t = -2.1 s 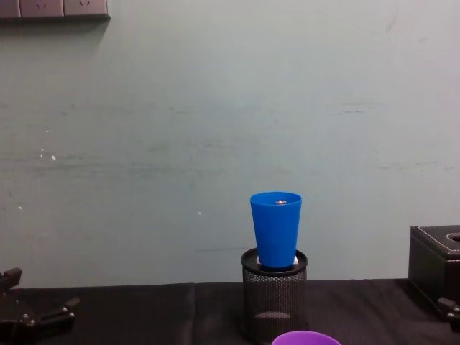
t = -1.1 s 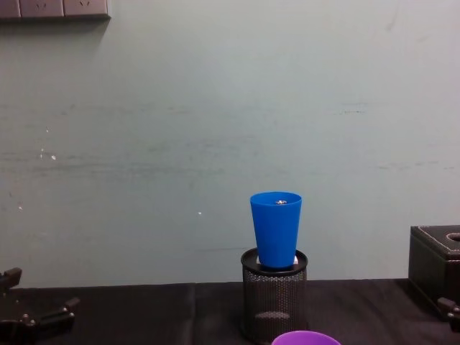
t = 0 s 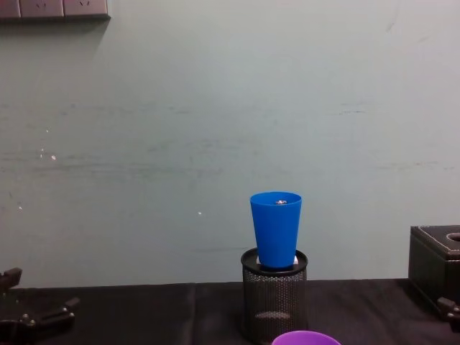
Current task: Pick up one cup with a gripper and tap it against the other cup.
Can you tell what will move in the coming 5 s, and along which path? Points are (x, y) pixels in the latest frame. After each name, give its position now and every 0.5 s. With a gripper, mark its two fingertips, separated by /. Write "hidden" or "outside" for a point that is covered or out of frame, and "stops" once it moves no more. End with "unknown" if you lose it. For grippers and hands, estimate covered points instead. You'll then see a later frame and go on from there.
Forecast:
right gripper: (441, 303)/(459, 279) (441, 303)/(459, 279) (441, 303)/(459, 279) (434, 291)/(459, 269) outside outside (302, 344)/(351, 344) (283, 344)/(331, 339) (275, 344)/(322, 337) (273, 344)/(321, 337) (279, 344)/(324, 330)

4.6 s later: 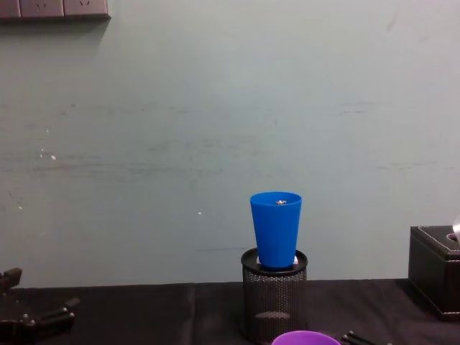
purple plastic cup: (305, 344) (310, 344) (316, 344) (322, 328) (327, 253) (319, 223) stops
right gripper: (273, 344)/(321, 337) (280, 344)/(325, 328) (288, 343)/(330, 319) (295, 323)/(335, 294) (299, 237)/(339, 217) (290, 205)/(330, 189) (286, 203)/(326, 187) stops

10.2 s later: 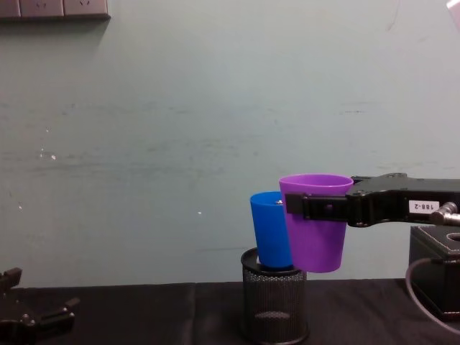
purple plastic cup: (316, 221) (316, 220) (309, 219) (293, 220) (282, 212) (279, 202) (279, 196) (280, 192) (280, 195) (280, 204) (280, 213)
blue plastic cup: (276, 229) (276, 229) (276, 229) (276, 229) (276, 227) (275, 223) (276, 220) stops
black mesh pen holder: (275, 298) (275, 298) (275, 298) (275, 298) (275, 297) (275, 294) (275, 292) stops
right gripper: (287, 203)/(327, 187) (286, 202)/(327, 186) (281, 202)/(319, 187) (266, 202)/(303, 189) (255, 193)/(291, 182) (253, 184)/(288, 174) (253, 178)/(288, 168) (255, 174)/(289, 164) (255, 177)/(290, 168) (256, 186)/(290, 177) (257, 194)/(290, 185)

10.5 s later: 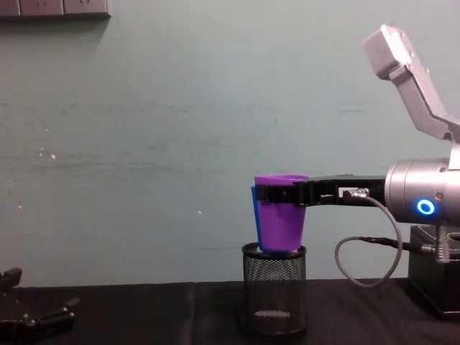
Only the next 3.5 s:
purple plastic cup: (282, 211) (289, 255) (296, 299) (303, 332) (306, 344) stops
blue plastic cup: (276, 218) (276, 222) (276, 226) stops
right gripper: (257, 193)/(291, 183) (262, 238)/(300, 224) (267, 283)/(308, 265) (272, 322)/(315, 300) (277, 344)/(319, 322) (272, 344)/(321, 321) (272, 325)/(329, 302) (295, 257)/(352, 241)

